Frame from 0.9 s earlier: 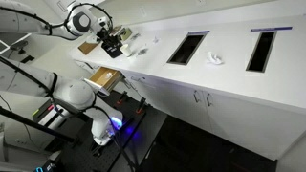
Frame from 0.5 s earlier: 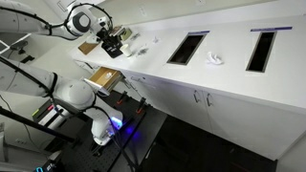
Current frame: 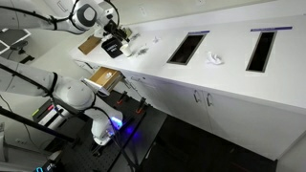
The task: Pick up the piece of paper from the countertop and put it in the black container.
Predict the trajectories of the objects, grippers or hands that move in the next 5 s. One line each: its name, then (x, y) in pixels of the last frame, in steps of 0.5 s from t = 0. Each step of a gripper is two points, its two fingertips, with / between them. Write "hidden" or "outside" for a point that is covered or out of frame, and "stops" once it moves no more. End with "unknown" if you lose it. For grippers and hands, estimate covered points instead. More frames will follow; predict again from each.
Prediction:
crumpled white paper: (214, 58) (214, 58) (214, 58) (214, 58) (214, 58) (214, 58) (213, 58) (210, 54) (205, 48) (200, 43) (179, 34)
gripper: (129, 41)/(123, 41) (150, 29)/(143, 27) (174, 32)/(168, 27) (197, 41)/(191, 35) (205, 49)/(199, 41) (208, 50)/(204, 42) (208, 52)/(204, 46) (207, 51)/(206, 49) (206, 49)/(206, 49) (200, 37)/(200, 37) (175, 26)/(175, 26)

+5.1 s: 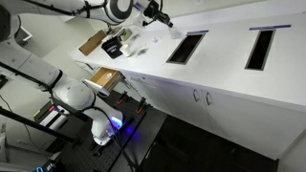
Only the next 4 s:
crumpled white paper: (175, 33) (140, 28) (114, 35) (110, 37) hidden hidden hidden hidden hidden
gripper: (171, 25)/(171, 25) (133, 22)/(133, 22) (107, 30)/(107, 30) (103, 33)/(103, 33) (105, 35)/(104, 35) (104, 34)/(104, 34) (107, 31)/(103, 34) (106, 28)/(99, 33) (102, 28)/(95, 33)

